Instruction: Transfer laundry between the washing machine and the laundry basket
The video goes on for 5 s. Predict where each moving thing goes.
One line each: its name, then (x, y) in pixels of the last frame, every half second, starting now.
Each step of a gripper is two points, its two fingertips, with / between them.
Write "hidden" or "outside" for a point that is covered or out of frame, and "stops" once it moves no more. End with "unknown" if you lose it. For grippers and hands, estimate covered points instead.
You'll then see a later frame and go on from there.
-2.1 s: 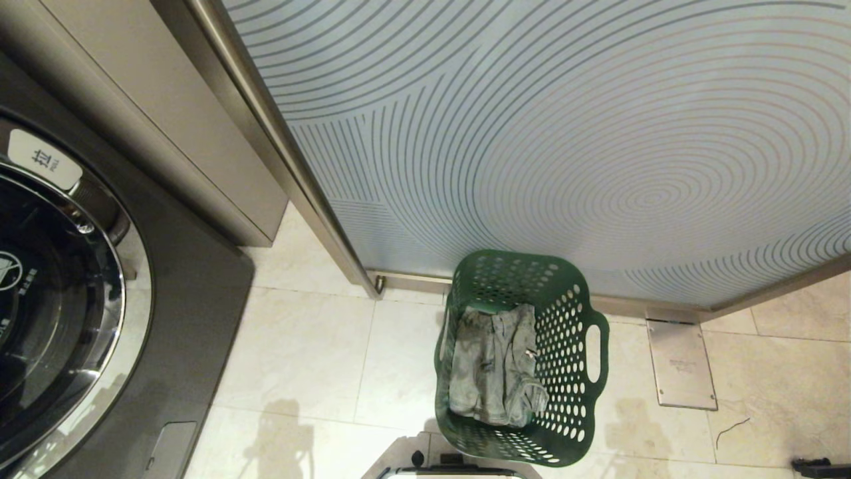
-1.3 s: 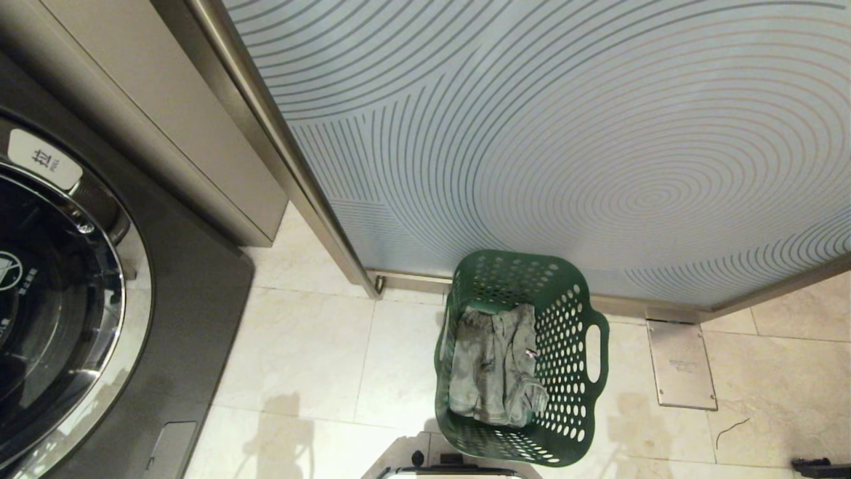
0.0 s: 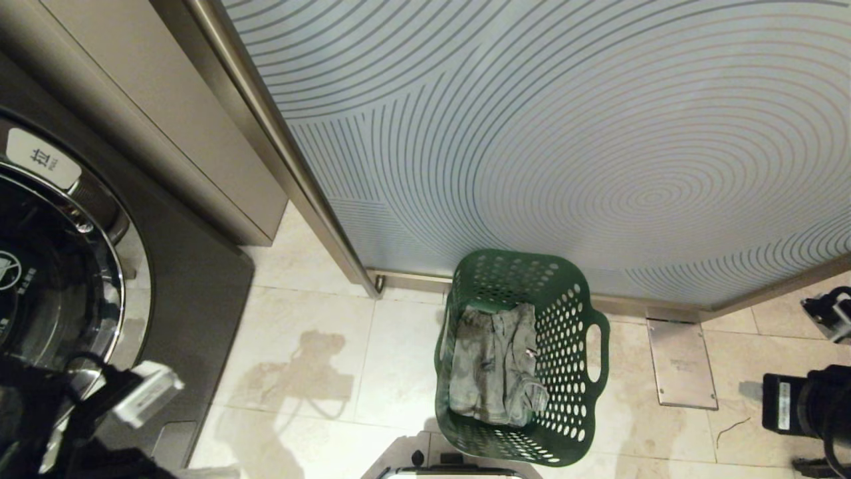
robot's left gripper: (238, 473)/(240, 474) (358, 404)/(360, 404) (400, 429)/(402, 430) (417, 399)/(447, 410) (412, 381)/(462, 401) (422, 372)/(474, 392) (427, 365)/(478, 382) (429, 351)/(478, 366) (421, 345)/(468, 359) stops
robot's right gripper: (743, 382)/(746, 382) (681, 337)/(683, 337) (658, 345)/(661, 345) (659, 344)/(661, 344) (661, 350)/(664, 350) (653, 348)/(665, 350) (638, 339)/(683, 349) (632, 336)/(689, 349) (630, 336)/(692, 350) (617, 324)/(677, 339) (596, 318)/(650, 331)

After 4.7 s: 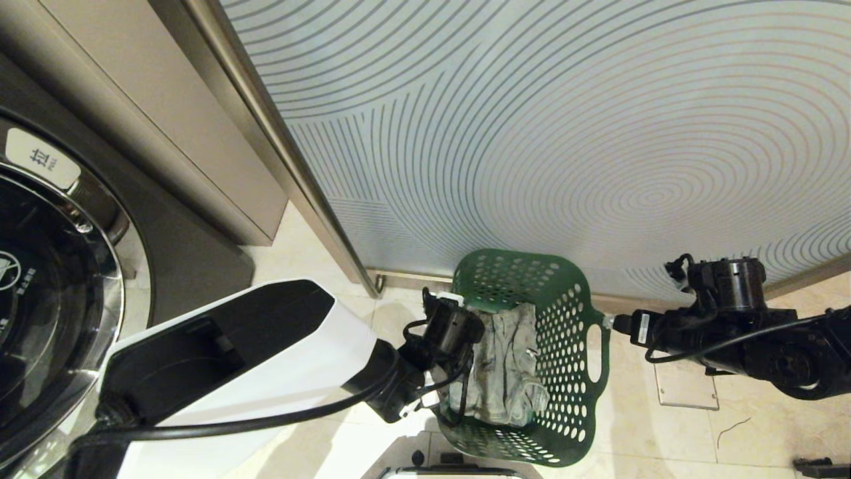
robot's left gripper: (423, 342)/(468, 355) (423, 341)/(467, 354) (414, 335)/(457, 347) (413, 337)/(456, 349) (413, 339)/(455, 351) (411, 337)/(453, 349) (421, 344)/(463, 358) (446, 359)/(490, 368) (453, 374)/(497, 378) stops
robot's right gripper: (607, 319)/(664, 333) (587, 316)/(639, 328) (551, 314)/(600, 326) (544, 342)/(593, 352) (549, 349)/(600, 359) (534, 337)/(581, 342) (532, 344)/(575, 345) (537, 351)/(581, 352) (540, 357)/(584, 358) (545, 362)/(590, 364) (545, 363)/(590, 367)

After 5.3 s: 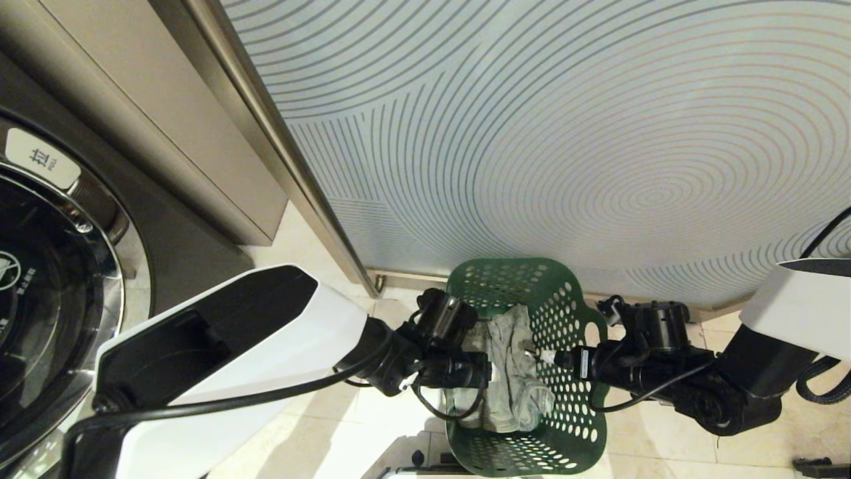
grey-green garment: (503, 371) (504, 371) (505, 371) (503, 372) (500, 372) (498, 380) (500, 395) (502, 409) stops
robot's left gripper: (456, 376)/(501, 378) (459, 377)/(503, 380) (480, 376)/(484, 376) (491, 374)/(495, 373) (490, 393)/(494, 391) (474, 428)/(479, 427) (471, 420)/(477, 418) stops
robot's right gripper: (544, 352)/(588, 357) (547, 346)/(584, 350) (565, 348)/(569, 348) (565, 345)/(568, 346) (561, 346)/(565, 347) (582, 355)/(586, 356) (600, 365)/(605, 367) (609, 367)/(614, 368) (604, 358)/(609, 359) stops

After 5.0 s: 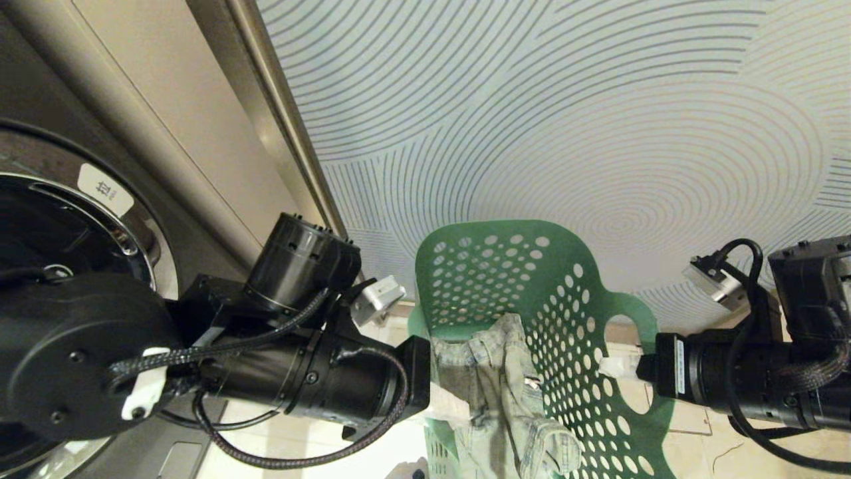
green perforated laundry basket: (532, 369) (529, 376) (529, 374) (529, 376) (529, 378) (530, 380) (532, 382) stops
grey-green garment: (496, 407) (491, 420) (488, 418) (488, 420) (488, 422) (489, 424) (491, 427) (490, 429) stops
robot's left gripper: (466, 419)/(472, 417) (452, 439)/(458, 437) (453, 449)/(459, 448) (459, 458)/(465, 456) (460, 461)/(466, 459) stops
robot's right gripper: (601, 359)/(605, 360) (604, 368)/(608, 370) (604, 365)/(609, 367) (605, 367)/(610, 369) (607, 373)/(612, 374) (610, 379)/(614, 379) (610, 380)/(615, 381) stops

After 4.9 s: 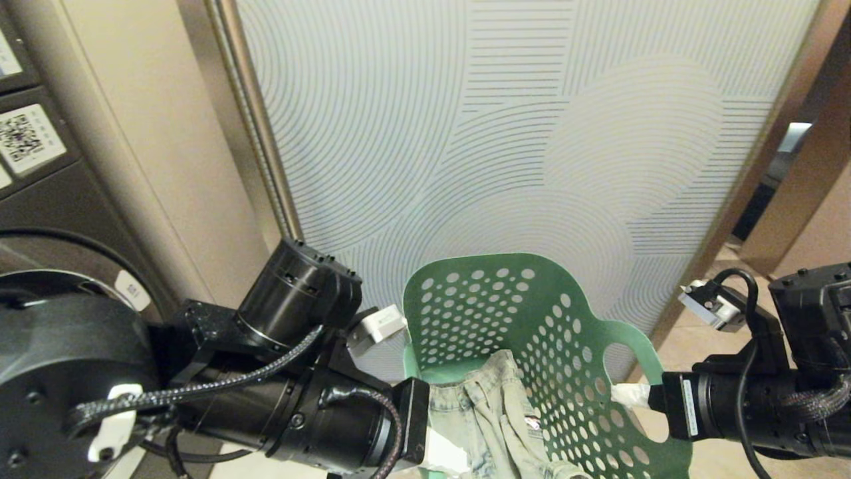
green perforated laundry basket: (535, 387) (535, 389) (537, 392) (538, 392) (538, 392) (539, 394) (540, 397) (542, 400) stops
grey-green garment: (491, 434) (491, 434) (492, 436) (490, 436) (488, 436) (488, 437) (489, 440) (491, 443) (503, 443) (524, 439) (536, 447)
robot's left gripper: (462, 464)/(468, 463) (462, 464)/(468, 462) (459, 468)/(465, 467) (458, 468)/(464, 467) (456, 470)/(461, 469) (451, 478)/(457, 476) (451, 478)/(457, 477) outside (461, 467)/(466, 466) (499, 409)/(504, 407) (513, 394)/(518, 392)
robot's right gripper: (612, 385)/(617, 385) (613, 387)/(618, 387) (619, 397)/(624, 396) (621, 397)/(626, 397) (624, 398)/(629, 398) (625, 400)/(630, 400) (631, 409)/(636, 408) (635, 416)/(640, 415) (636, 413)/(641, 413) (606, 372)/(612, 372) (590, 354)/(595, 354)

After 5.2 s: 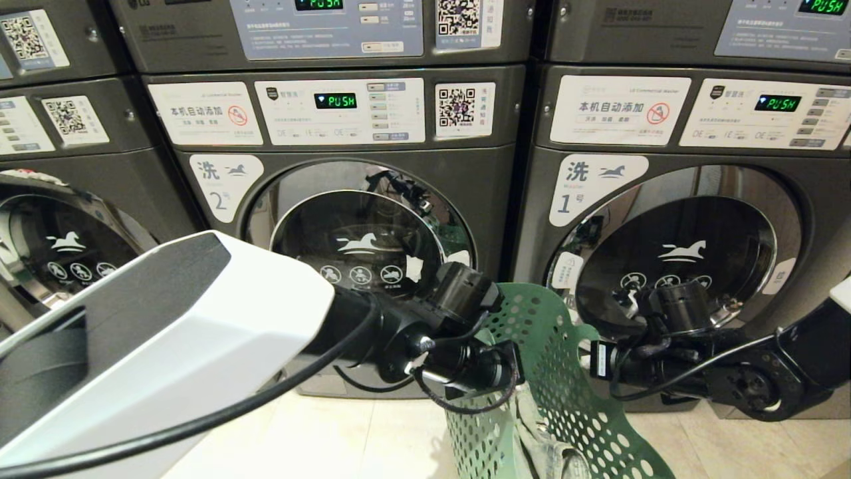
green perforated laundry basket: (543, 408) (538, 414) (535, 418) (535, 418) (541, 416) (553, 411) (564, 415) (576, 419) (592, 424) (617, 428) (642, 426)
grey-green garment: (541, 451) (538, 461) (535, 466) (535, 466) (541, 462) (554, 451) (574, 461) hidden hidden (625, 464) hidden
robot's left gripper: (514, 386)/(519, 385) (524, 373)/(529, 372) (525, 375)/(530, 374) (525, 376)/(530, 375) (526, 377)/(530, 376) (527, 374)/(532, 373) (534, 375)/(539, 374) (547, 384)/(552, 384) (573, 396)/(579, 396) (633, 422)/(641, 423) (667, 444)/(675, 445)
robot's right gripper: (583, 357)/(588, 358) (576, 367)/(581, 368) (580, 371)/(584, 372) (581, 370)/(585, 371) (584, 370)/(588, 371) (590, 351)/(594, 351) (592, 353)/(596, 354) (598, 354)/(603, 355) (630, 363)/(635, 364) (681, 360)/(686, 361) (689, 337)/(694, 338)

